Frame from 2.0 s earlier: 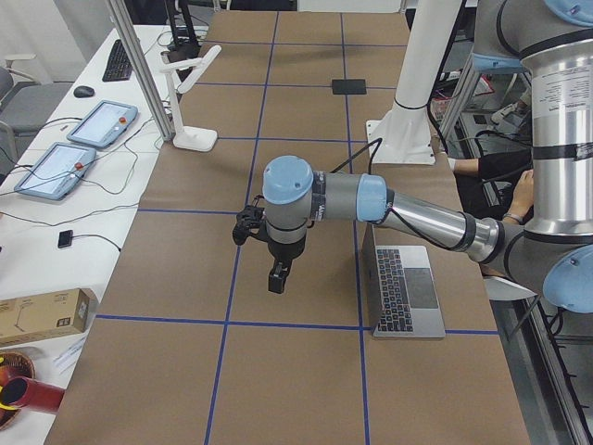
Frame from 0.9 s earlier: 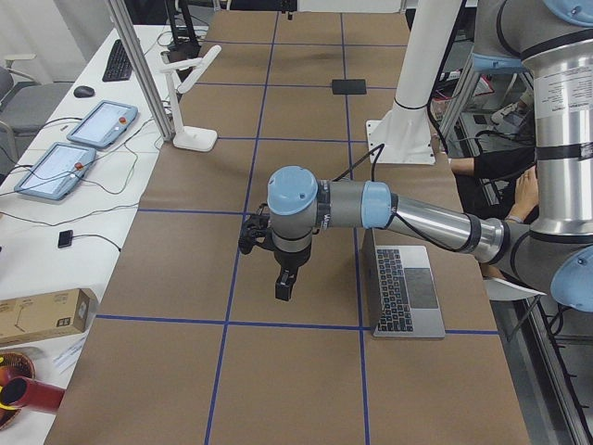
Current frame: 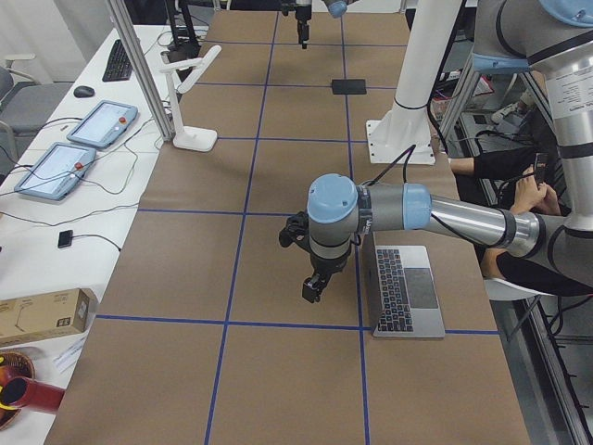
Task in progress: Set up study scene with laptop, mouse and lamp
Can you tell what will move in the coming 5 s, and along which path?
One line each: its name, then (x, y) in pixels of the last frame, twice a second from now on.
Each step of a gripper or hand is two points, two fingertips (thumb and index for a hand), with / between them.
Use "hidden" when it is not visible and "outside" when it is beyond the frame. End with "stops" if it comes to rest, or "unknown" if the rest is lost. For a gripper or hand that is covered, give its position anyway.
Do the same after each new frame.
robot's left gripper: (316, 298)/(337, 271) (324, 283)/(351, 262) (335, 263)/(363, 244) (338, 256)/(366, 240) (339, 253)/(369, 239) (346, 258)/(375, 243) (349, 260)/(379, 248) (357, 265)/(386, 254) (356, 273)/(384, 263) (356, 278)/(382, 270) (358, 277)/(378, 271)
robot's right gripper: (305, 48)/(301, 43) (315, 56)/(311, 51) stops

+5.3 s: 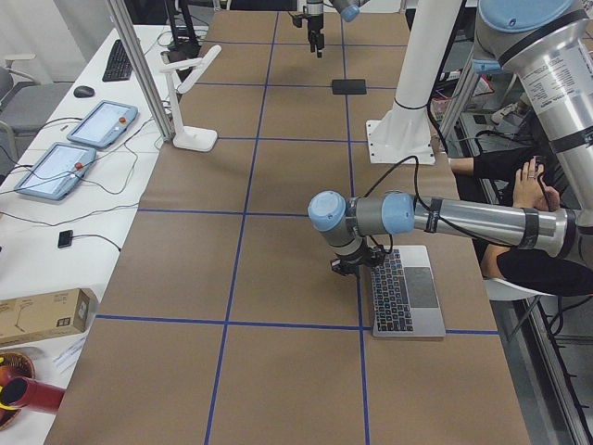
grey laptop: (402, 287) (407, 283) (401, 280) (394, 277) (381, 273) (361, 267) (341, 247) (320, 217) (300, 187) (288, 174) (282, 171)
robot's left gripper: (359, 276)/(375, 271) (365, 271)/(367, 271) (367, 270)/(369, 270) (361, 265)/(363, 265) (344, 254)/(346, 254) (328, 250)/(330, 249) (292, 228)/(293, 228) (270, 183)/(271, 183) (269, 146)/(271, 146) (258, 130)/(259, 130) (251, 131)/(252, 131)

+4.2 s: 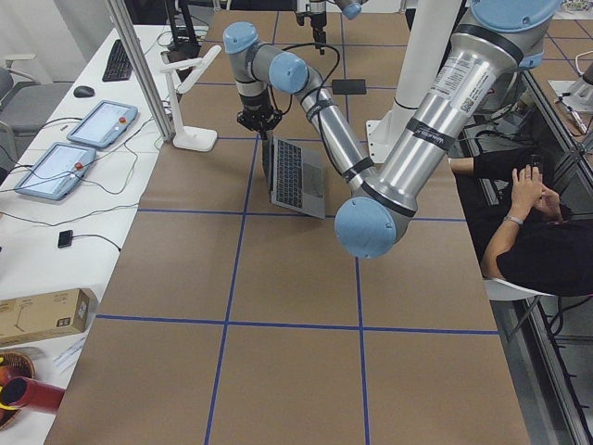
grey laptop: (293, 176) (286, 173) (279, 170) (272, 168) (266, 166) (261, 166) (258, 167) (254, 168) (250, 170) (246, 171) (243, 172)
hand on the left: (514, 170)/(528, 165) (516, 172)/(528, 165) (518, 175)/(528, 165) (519, 176)/(528, 165) (520, 176)/(529, 165) (521, 174)/(530, 164) (522, 171)/(532, 163) (523, 169)/(533, 163) (521, 170)/(533, 168) (518, 173)/(531, 176) (504, 181)/(518, 188)
hand on the right: (544, 187)/(539, 181) (545, 187)/(540, 182) (546, 187)/(540, 182) (547, 186)/(540, 183) (547, 186)/(541, 183) (547, 186)/(541, 182) (547, 186)/(542, 182) (547, 186)/(542, 181) (547, 184)/(539, 184) (548, 182)/(534, 187) (541, 179)/(526, 189)
robot's left gripper: (264, 139)/(266, 139) (255, 129)/(256, 129) (249, 131)/(251, 131) (242, 128)/(243, 128) (237, 129)/(239, 129) (231, 128)/(232, 128) (225, 133)/(226, 133) (225, 134)/(227, 134) (222, 140)/(224, 140) (219, 144)/(221, 144) (213, 140)/(225, 141)

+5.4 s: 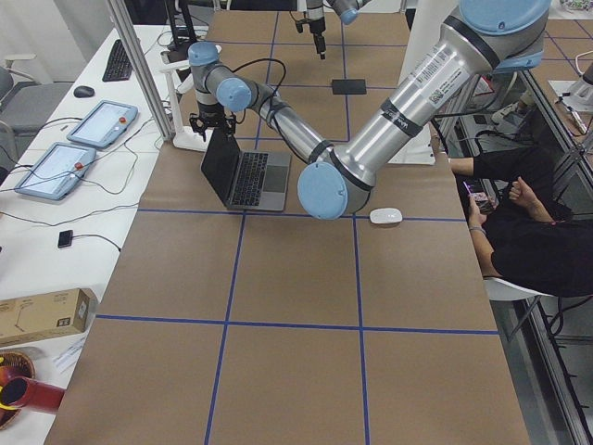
black mouse pad: (348, 86) (348, 86) (348, 86) (348, 86) (348, 86) (348, 86) (349, 87) (350, 88) (346, 87) (339, 85) (322, 79)
hand on the right: (520, 178)/(512, 186) (516, 180)/(508, 188) (514, 181)/(507, 188) (514, 181)/(506, 187) (513, 181)/(506, 186) (511, 182)/(505, 188) (510, 188)/(504, 194) (509, 196)/(502, 201) (509, 198)/(502, 203) (510, 198)/(503, 203) outside
robot's left gripper: (207, 142)/(227, 143) (223, 171)/(249, 165) (257, 190)/(279, 176) (274, 198)/(291, 180) (279, 200)/(294, 181) (279, 200)/(294, 182) (279, 200)/(294, 182) (279, 202)/(295, 184) (279, 202)/(295, 184) (279, 203)/(295, 185) (287, 209)/(301, 190)
robot's right gripper: (323, 58)/(320, 53) (332, 66)/(329, 61) (341, 77)/(339, 72) (347, 78)/(345, 72) (349, 81)/(346, 74) (349, 84)/(346, 77) (348, 84)/(346, 79) (347, 83)/(346, 81) (345, 82)/(345, 82) (338, 76)/(338, 76) (323, 68)/(323, 67)

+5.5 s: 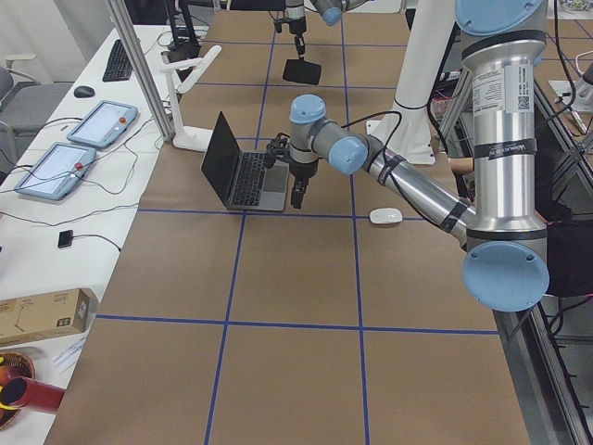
black mouse pad: (302, 72) (281, 77) (263, 81) (265, 79) (266, 81) (269, 101) (271, 120) stops
robot's left gripper: (298, 208)/(305, 186) (316, 213)/(318, 189) (323, 213)/(323, 190) (324, 214)/(324, 191) (324, 215)/(324, 192) (327, 215)/(326, 192) (346, 216)/(343, 194) (366, 215)/(363, 195) (379, 220)/(377, 201) (380, 221)/(379, 202) (381, 225)/(379, 206)
robot's right gripper: (302, 62)/(301, 61) (278, 62)/(278, 61) (260, 72)/(260, 71) (260, 69)/(260, 69) (264, 67)/(264, 66) (266, 69)/(264, 62) (269, 67)/(264, 58) (274, 75)/(268, 67) stops

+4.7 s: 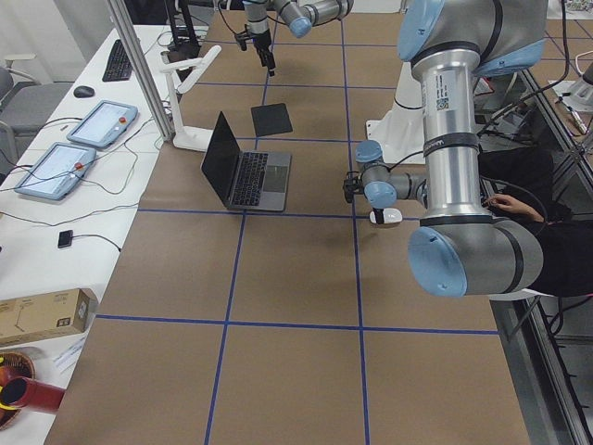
white computer mouse: (385, 216) (385, 216) (385, 216) (385, 215) (385, 213) (385, 210) (372, 198) (357, 185) (326, 163) (295, 142) (274, 126)
robot's left gripper: (380, 223)/(378, 204) (384, 226)/(381, 207) (389, 224)/(386, 208) (389, 222)/(387, 207) (389, 220)/(387, 207) (389, 218)/(387, 205) (382, 207)/(380, 194) (359, 193)/(359, 180) (327, 166)/(329, 154) (296, 151)/(298, 139) (276, 134)/(278, 123)

